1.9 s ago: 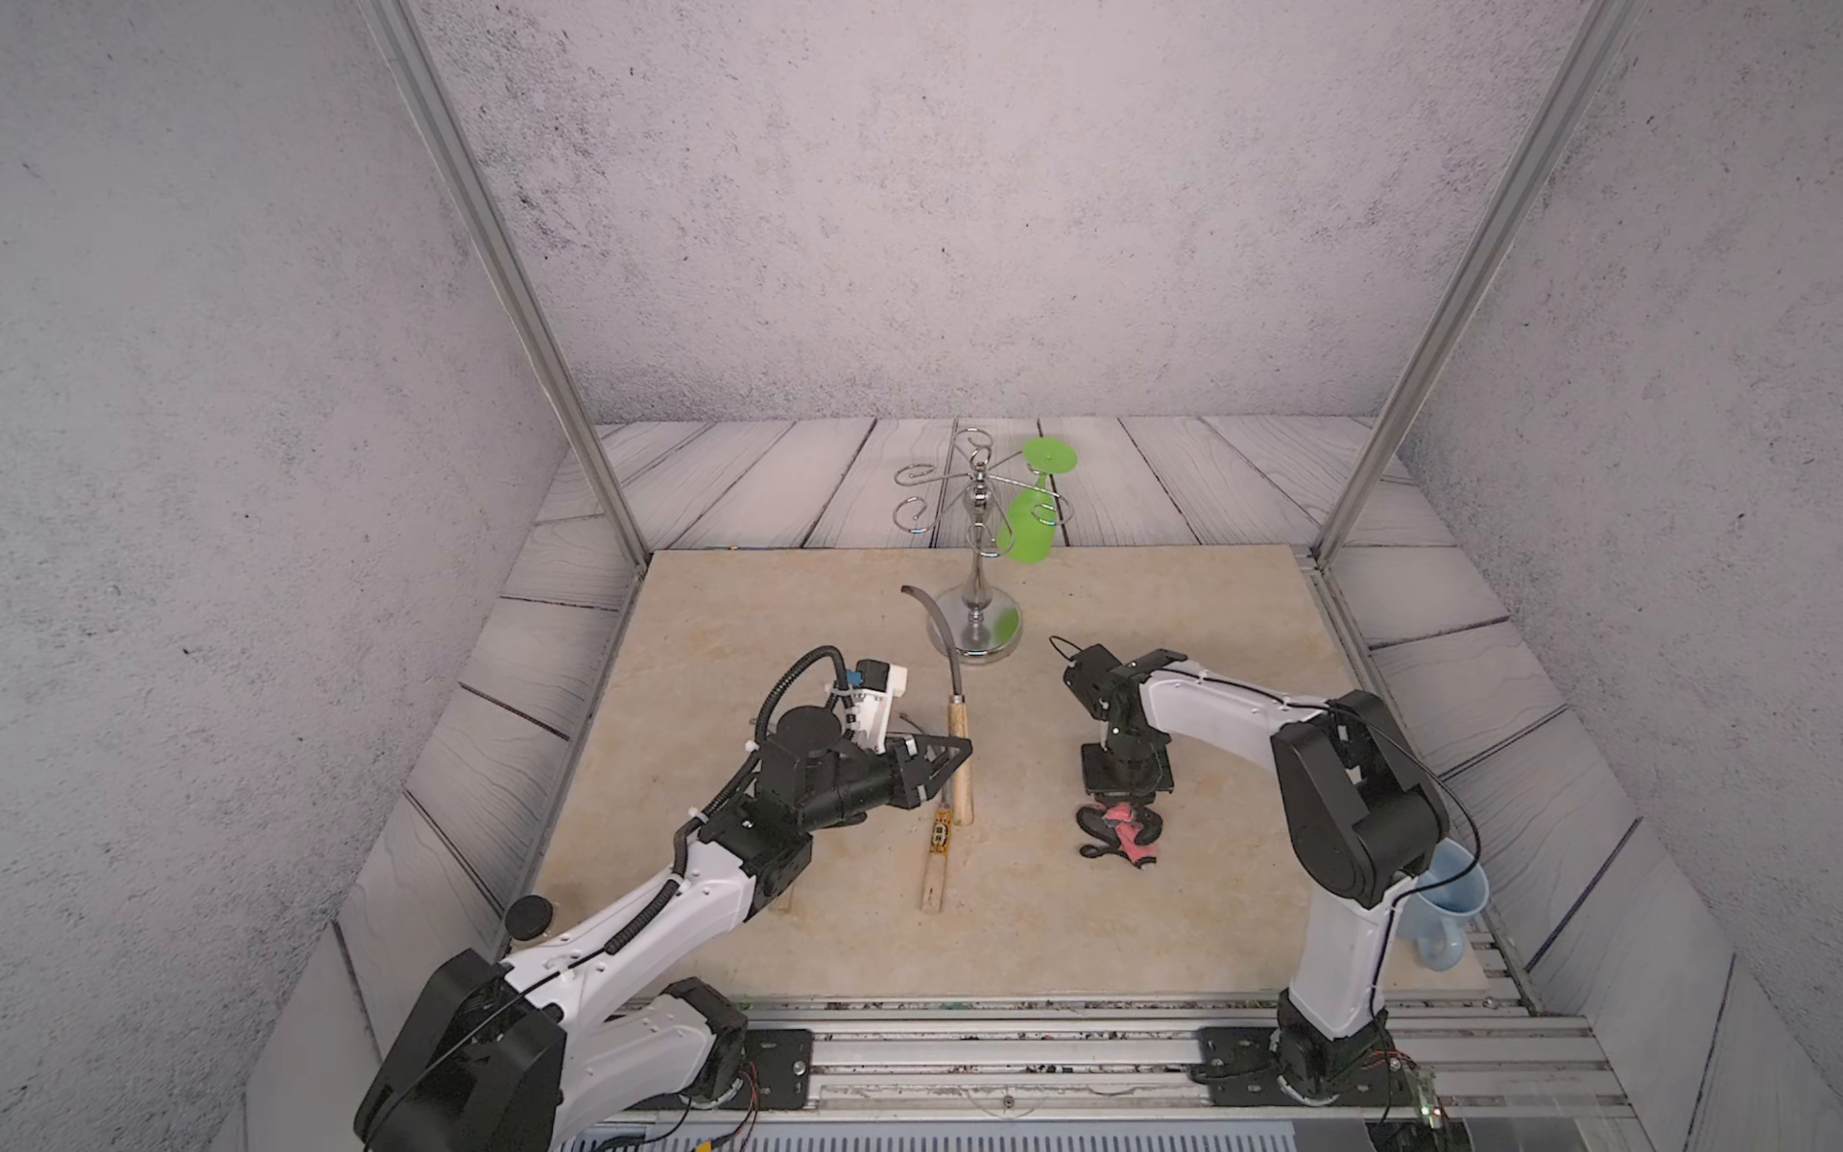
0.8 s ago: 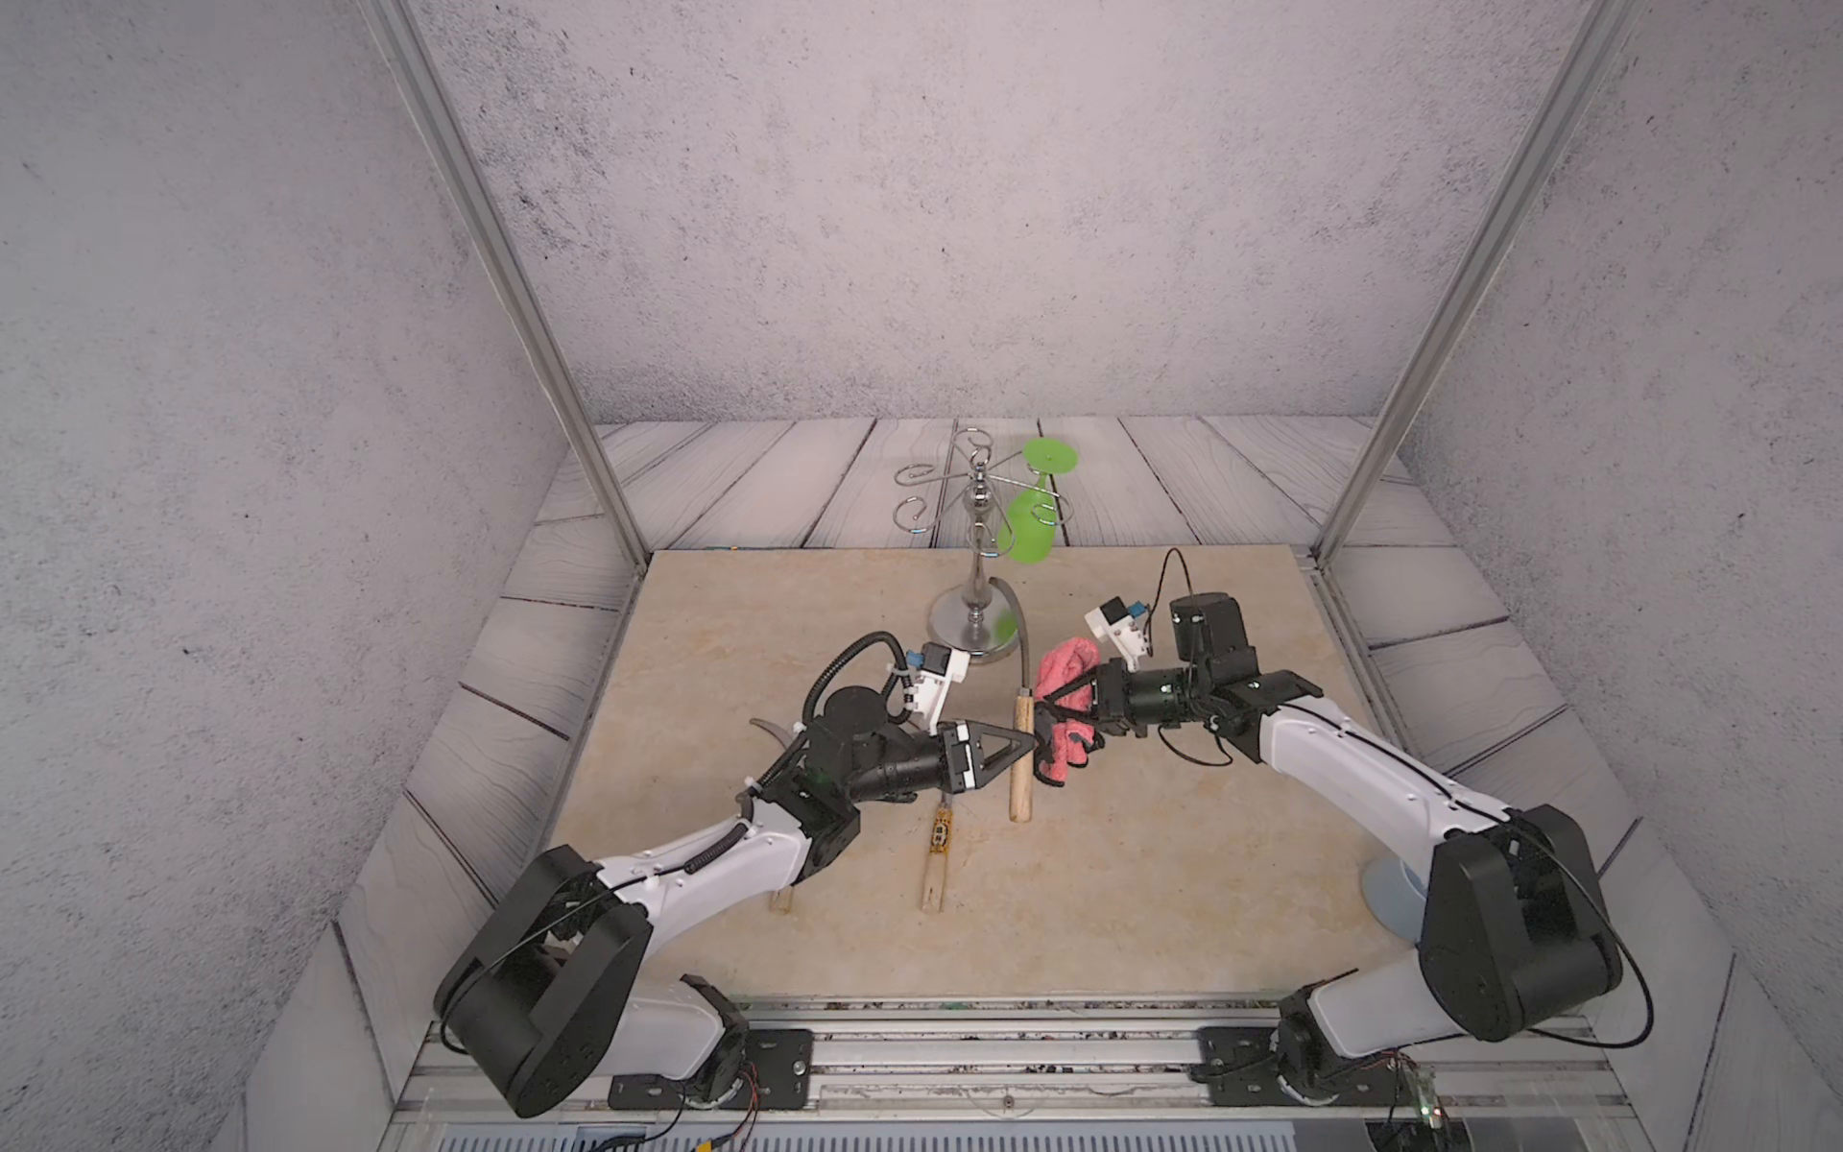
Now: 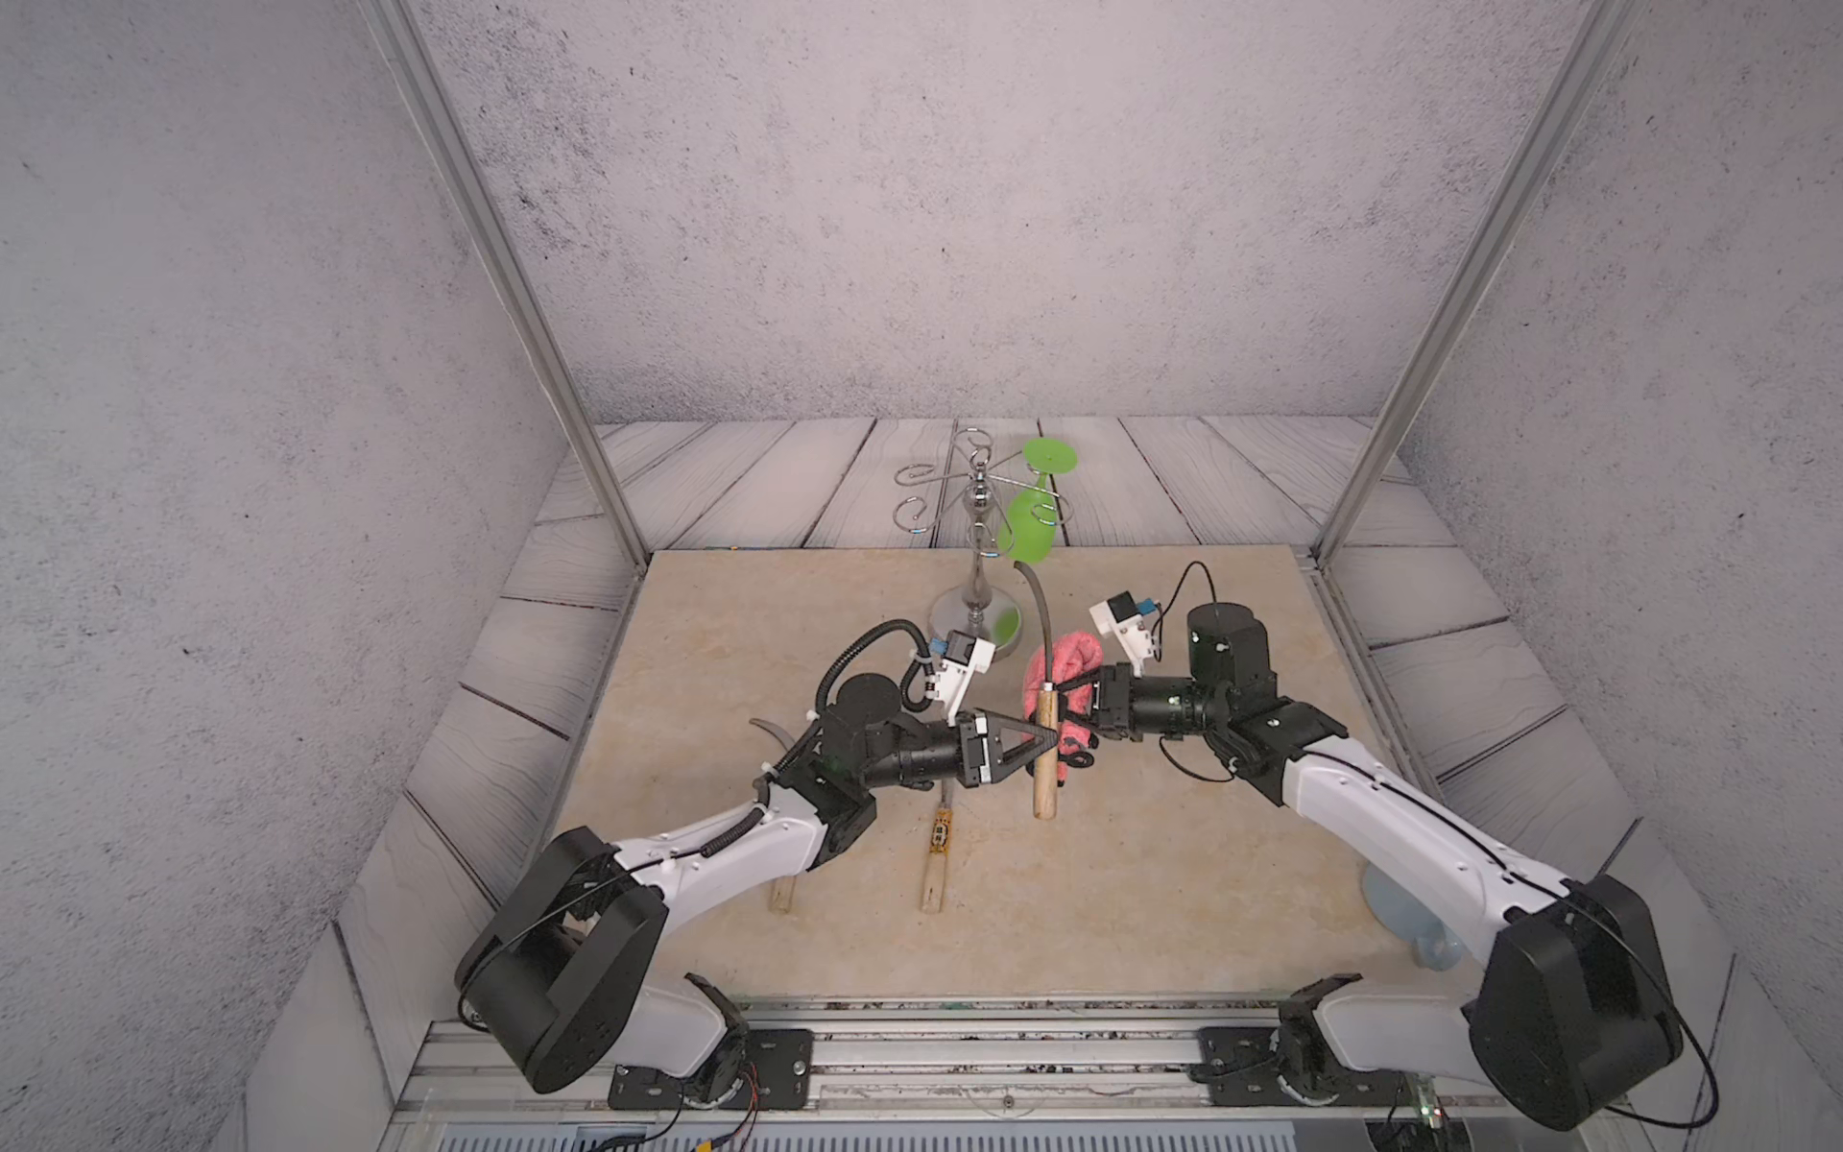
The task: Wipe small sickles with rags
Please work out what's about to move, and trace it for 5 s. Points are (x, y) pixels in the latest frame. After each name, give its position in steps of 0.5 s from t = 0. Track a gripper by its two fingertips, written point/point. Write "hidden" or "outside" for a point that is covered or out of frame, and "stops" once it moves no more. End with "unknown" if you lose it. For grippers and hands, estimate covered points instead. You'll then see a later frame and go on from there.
small sickle with wooden handle: (1042, 694) (1033, 694) (996, 683) (990, 679) (993, 677) (998, 677) (1001, 684) (1009, 639) (1007, 631) (998, 655) (987, 660)
pink and black rag: (1065, 700) (1075, 738) (1066, 748) (1057, 720) (1050, 684) (1041, 674) (1040, 704) (1019, 813) (1026, 798) (1042, 690) (1029, 668)
robot's left gripper: (1047, 730)/(1054, 733) (1045, 743)/(1051, 745) (996, 704)/(1003, 705) (1001, 712)/(1007, 711) (1001, 711)/(1006, 711) (1012, 707)/(1018, 706) (1011, 718)/(1017, 716) (1005, 678)/(1011, 676) (1001, 664)/(1007, 664) (992, 687)/(998, 687) (995, 689)/(1000, 689)
robot's right gripper: (1035, 701)/(1038, 704) (1047, 729)/(1051, 730) (1051, 761)/(1055, 761) (1025, 708)/(1027, 706) (1032, 678)/(1035, 676) (1018, 681)/(1022, 679) (1017, 714)/(1021, 712) (995, 814)/(999, 812) (1014, 831)/(1019, 829) (1038, 676)/(1041, 674) (1004, 670)/(1008, 668)

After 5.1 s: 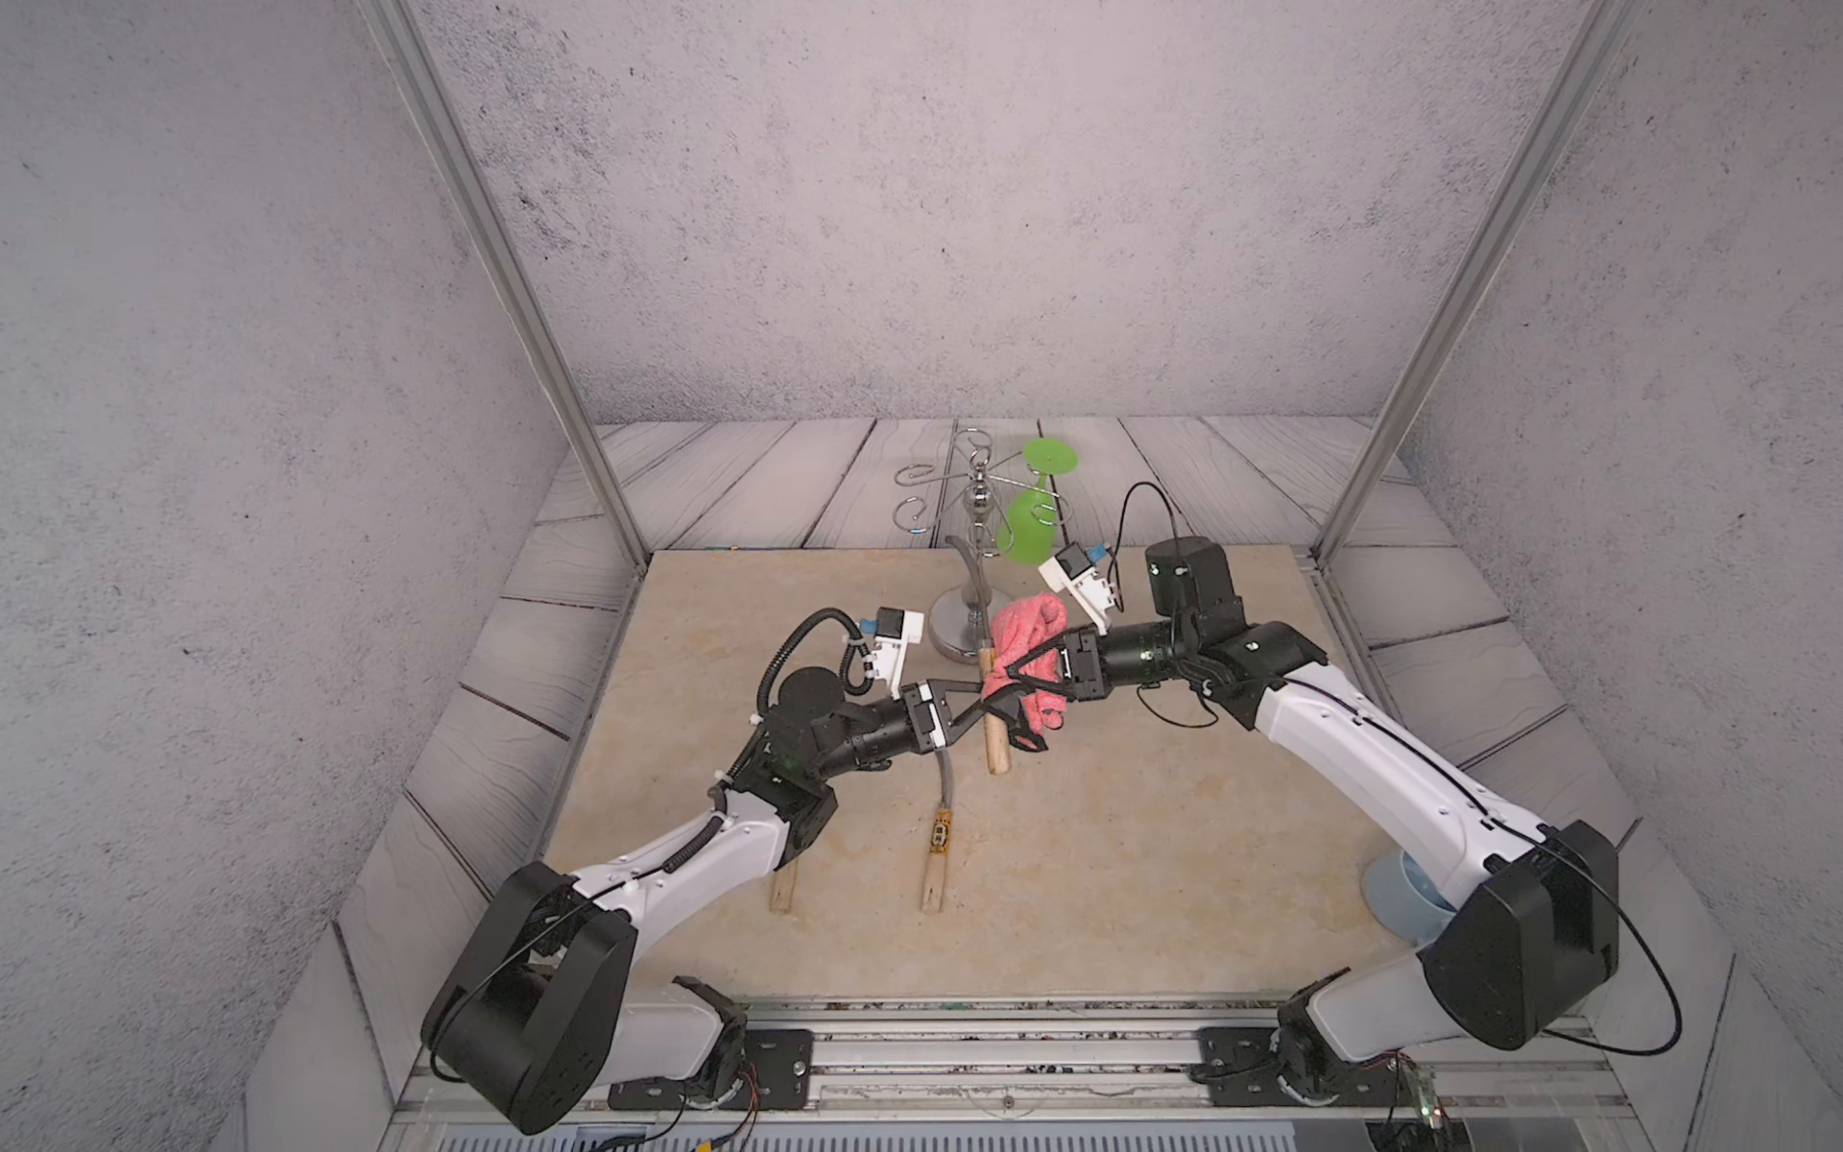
small sickle with wooden handle: (985, 660) (988, 631) (993, 652) (988, 682) (982, 711) (995, 726) (1007, 735) (1014, 725) (1016, 723) (1010, 723) (985, 723)
pink and black rag: (1025, 668) (1008, 783) (1043, 816) (1066, 819) (1088, 821) stops
robot's left gripper: (995, 689)/(1000, 689) (988, 667)/(994, 666) (986, 675)/(992, 675) (976, 719)/(981, 721) (975, 746)/(980, 748) (987, 760)/(991, 762) (1000, 768)/(1005, 770) (1005, 761)/(1010, 763) (1005, 772)/(1018, 778) (1022, 764)/(1029, 766) (1002, 760)/(1011, 762)
robot's right gripper: (1003, 675)/(1006, 673) (984, 789)/(987, 787) (1067, 782)/(1074, 781) (1094, 812)/(1124, 810) (1081, 775)/(1133, 770) (1025, 716)/(1055, 718) (993, 721)/(1013, 721) (983, 730)/(990, 730) (990, 715)/(998, 719) (981, 710)/(990, 715) (991, 721)/(1031, 732)

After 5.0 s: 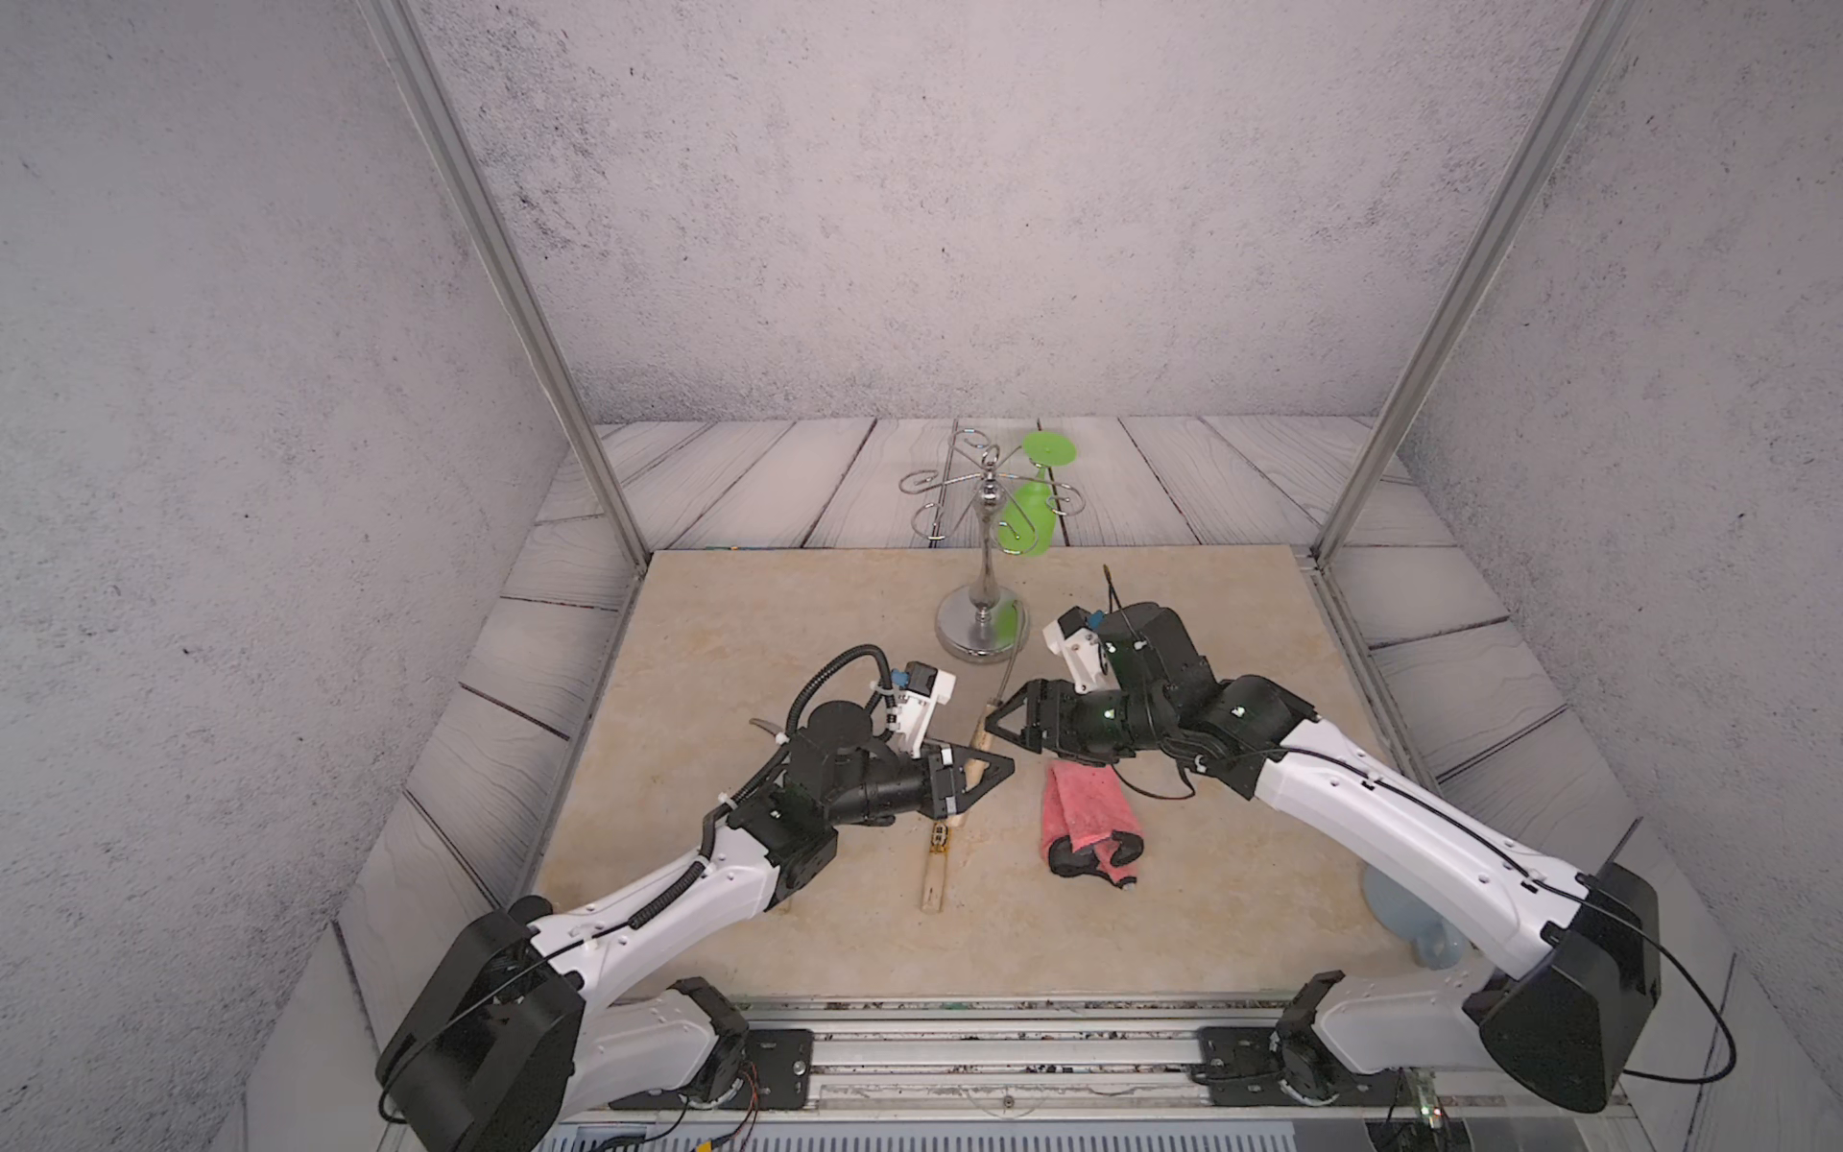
small sickle with wooden handle: (985, 723) (945, 704) (933, 708) (929, 712) (925, 716) (924, 719) (943, 722) (999, 757) (1017, 749) (1042, 734) (1051, 717)
pink and black rag: (1088, 821) (1088, 823) (1092, 826) (1097, 829) (1102, 832) (1103, 839) (1105, 828) (1137, 717) (1120, 651) (1109, 636) (1083, 645)
robot's left gripper: (1002, 760)/(1011, 762) (960, 748)/(969, 748) (945, 753)/(954, 752) (940, 753)/(949, 752) (943, 756)/(952, 755) (945, 756)/(954, 755) (959, 764)/(966, 764) (1009, 810)/(1014, 813) (1028, 801)/(1033, 804) (1054, 790)/(1060, 793) (1069, 773)/(1073, 775)
robot's right gripper: (991, 721)/(1031, 732) (1057, 778)/(1116, 782) (1035, 802)/(1090, 800) (1035, 816)/(1087, 813) (1060, 810)/(1120, 804) (1068, 833)/(1122, 827) (1100, 829)/(1111, 828) (1125, 710)/(1134, 714) (1109, 644)/(1115, 648) (1093, 632)/(1098, 637) (1065, 641)/(1070, 642)

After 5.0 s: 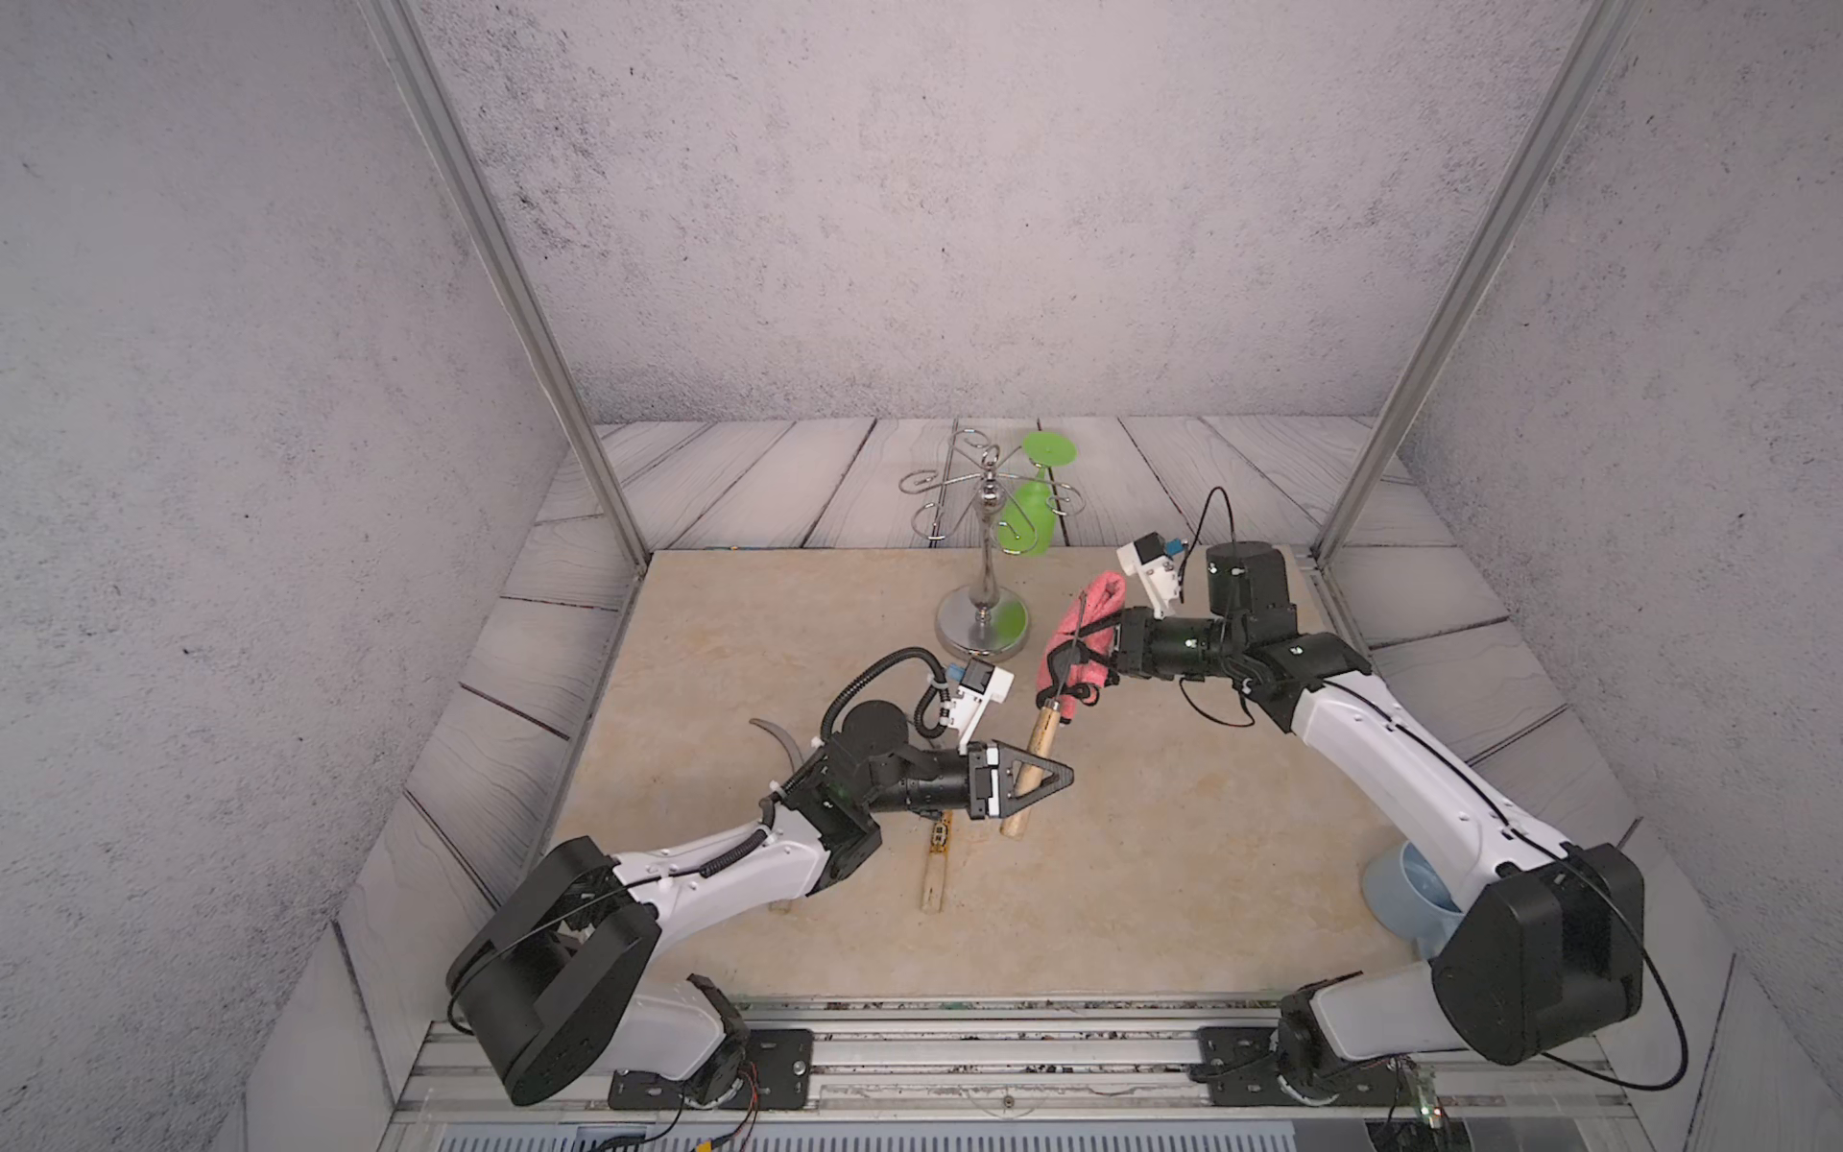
small sickle with wooden handle: (1051, 717) (1063, 714) (1011, 677) (1019, 715) (1037, 716) (1050, 710) (1048, 696) (1038, 677) stops
pink and black rag: (1083, 645) (1074, 683) (1106, 726) (1140, 611) (1126, 579) (1114, 567) (1093, 583) (1074, 616) (1116, 615) (1119, 594) (1089, 594)
robot's left gripper: (1069, 773)/(1073, 775) (1077, 765)/(1081, 768) (1030, 723)/(1035, 723) (1033, 780)/(1038, 783) (1053, 786)/(1058, 788) (1067, 767)/(1072, 768) (1069, 756)/(1075, 756) (1052, 728)/(1058, 727) (1039, 698)/(1042, 699) (1052, 721)/(1055, 724) (1065, 720)/(1069, 724)
robot's right gripper: (1065, 641)/(1070, 642) (1053, 690)/(1058, 688) (1094, 724)/(1101, 723) (1132, 586)/(1136, 591) (1113, 557)/(1116, 563) (1093, 565)/(1095, 570) (1071, 573)/(1072, 578) (1046, 619)/(1049, 623) (1155, 594)/(1158, 599) (1102, 591)/(1103, 594) (1073, 579)/(1073, 582)

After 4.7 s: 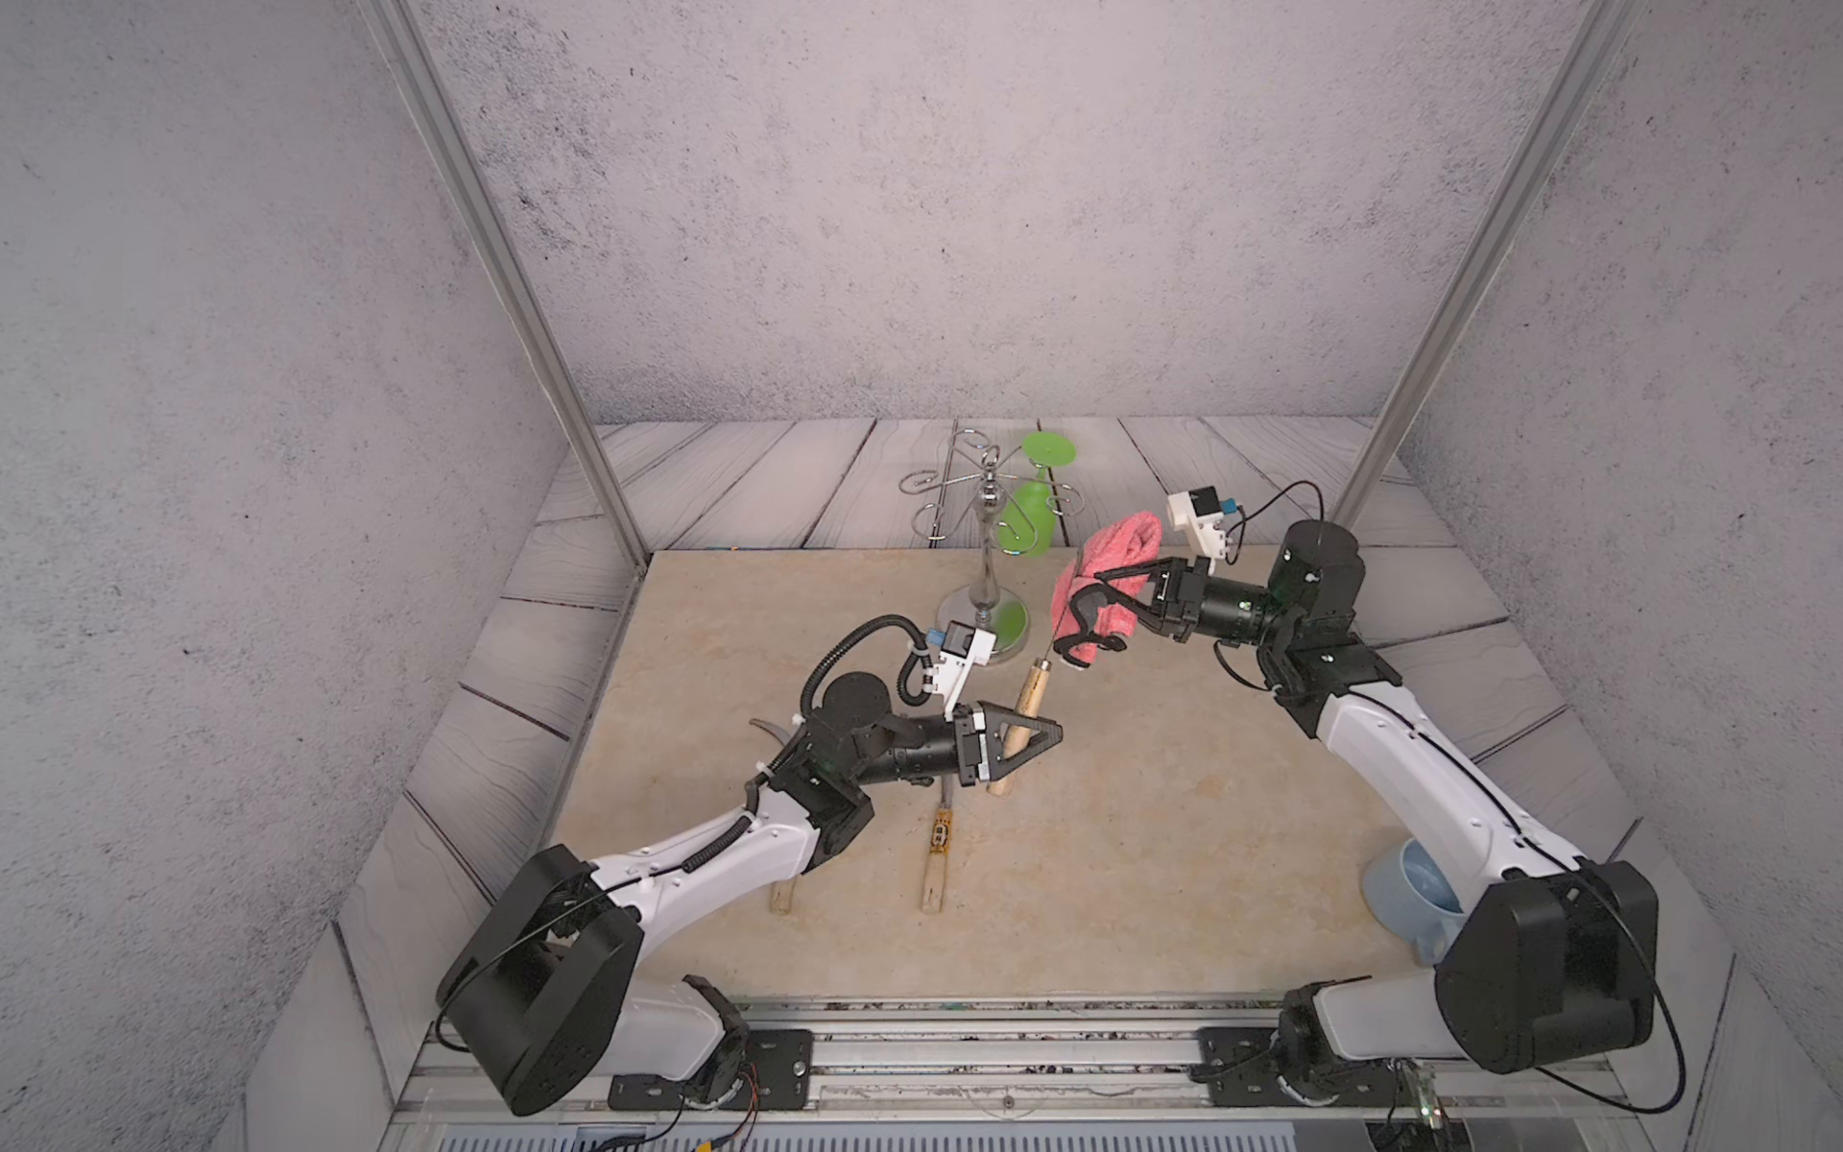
small sickle with wooden handle: (1040, 674) (1035, 664) (1029, 660) (1019, 685) (1019, 714) (1023, 720) (1019, 710) (1004, 675) (998, 659) (1016, 681) (1038, 698)
pink and black rag: (1103, 588) (1081, 599) (1066, 616) (1084, 633) (1088, 600) (1076, 603) (1058, 612) (1053, 652) (1083, 680) (1099, 626) (1083, 595)
robot's left gripper: (1056, 727)/(1061, 730) (1067, 714)/(1072, 718) (1057, 710)/(1064, 712) (1038, 736)/(1045, 741) (1044, 788)/(1051, 793) (1045, 790)/(1053, 795) (1037, 776)/(1047, 781) (1024, 719)/(1034, 722) (1016, 701)/(1025, 705) (1049, 752)/(1056, 759) (1065, 764)/(1070, 770)
robot's right gripper: (1093, 580)/(1093, 583) (1060, 581)/(1059, 584) (1041, 622)/(1043, 623) (1084, 630)/(1086, 633) (1070, 570)/(1071, 573) (1050, 596)/(1051, 598) (1043, 613)/(1043, 615) (1024, 659)/(1024, 660) (1087, 693)/(1089, 695) (1077, 613)/(1079, 617) (1074, 588)/(1074, 589)

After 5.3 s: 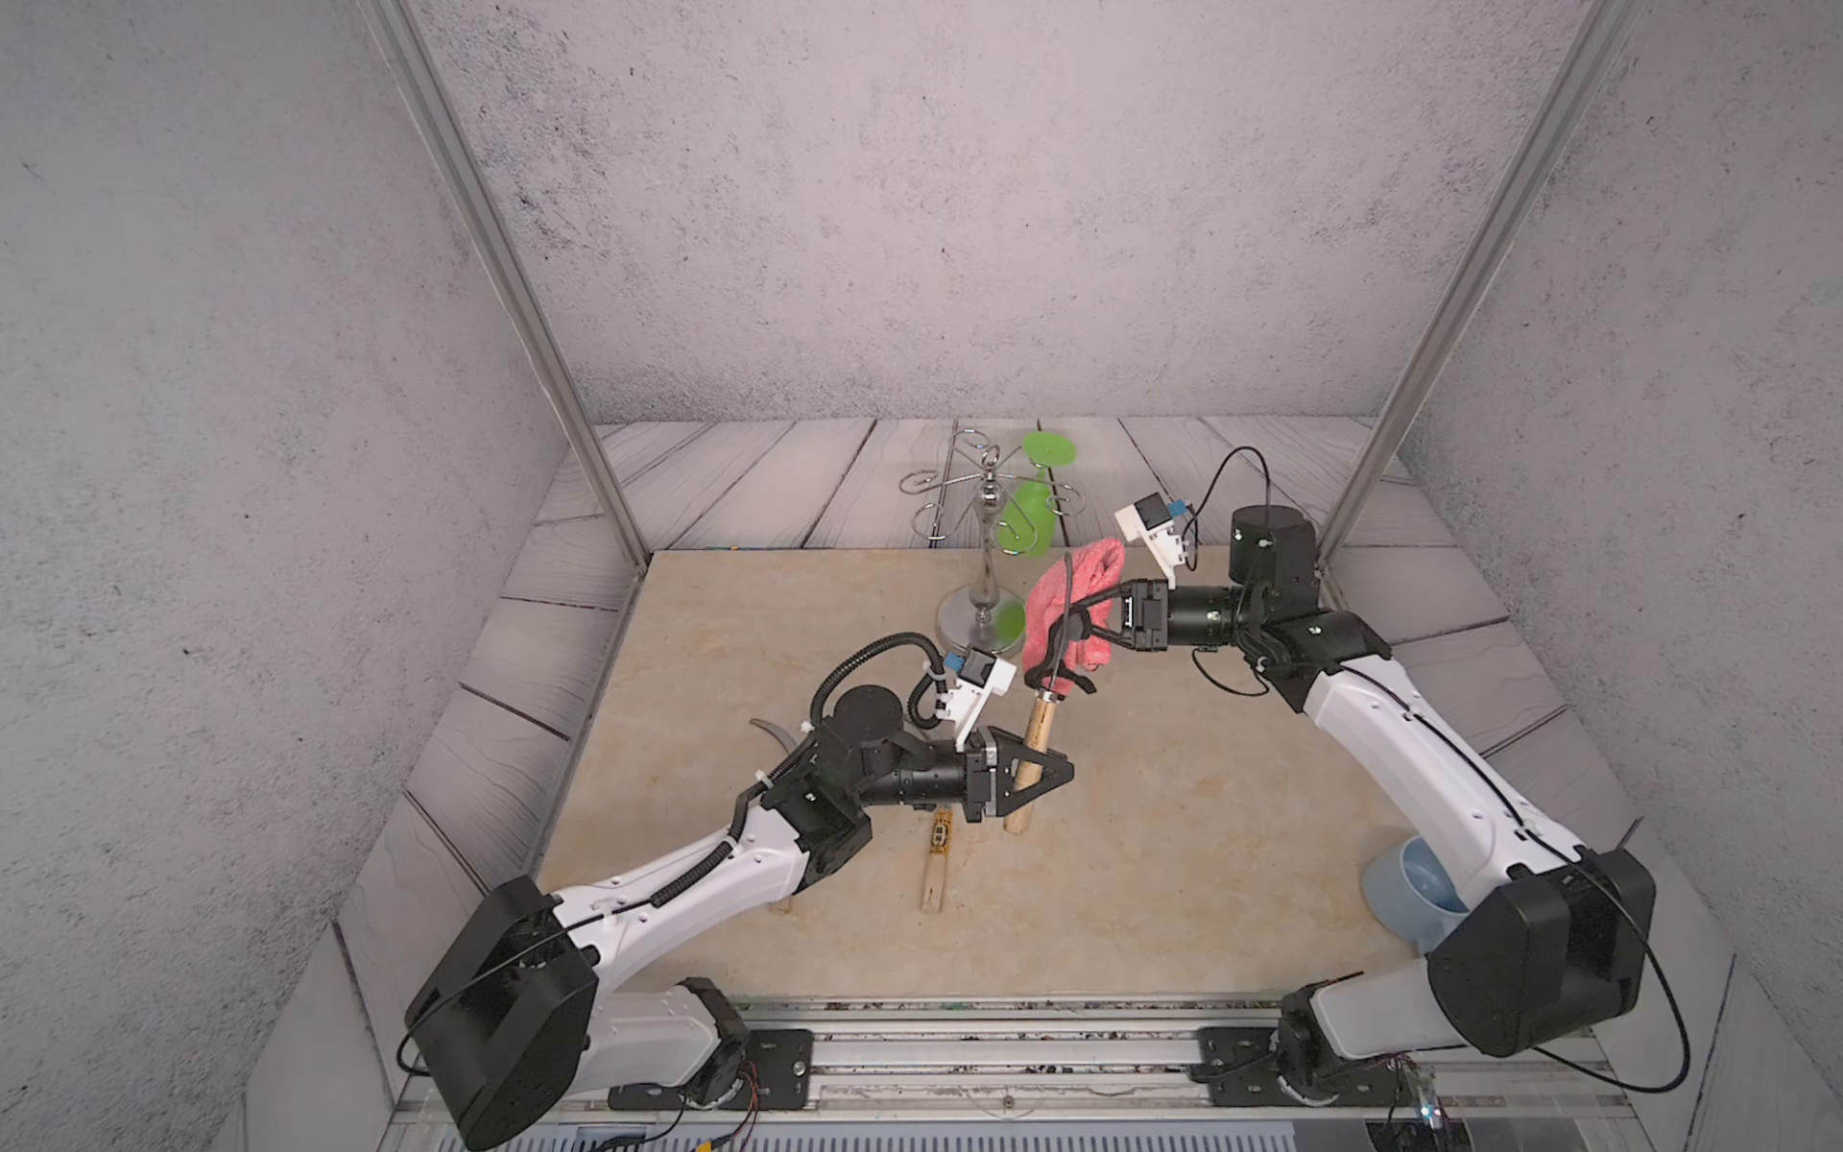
small sickle with wooden handle: (1045, 700) (1055, 707) (1035, 701) (1012, 706) (1035, 718) (1074, 714) (1082, 696) (1090, 683) stops
pink and black rag: (1074, 611) (1073, 670) (1076, 724) (1101, 760) (1153, 763) (1187, 763) (1187, 764) (1187, 767) (1187, 770) stops
robot's left gripper: (1068, 764)/(1073, 770) (1067, 771)/(1073, 777) (1062, 762)/(1068, 767) (1008, 738)/(1017, 740) (1025, 809)/(1038, 815) (1062, 763)/(1076, 768) (1068, 738)/(1081, 742) (1081, 716)/(1094, 720) (1079, 708)/(1099, 714) (1001, 746)/(1030, 754) (921, 853)/(952, 862)
robot's right gripper: (1059, 615)/(1060, 615) (1057, 679)/(1061, 676) (1054, 734)/(1060, 727) (1076, 785)/(1083, 779) (1164, 745)/(1175, 744) (1180, 759)/(1190, 759) (1185, 760)/(1195, 760) (1182, 764)/(1192, 765) (1181, 766)/(1192, 767) (1179, 771)/(1191, 773) (1177, 781)/(1191, 783)

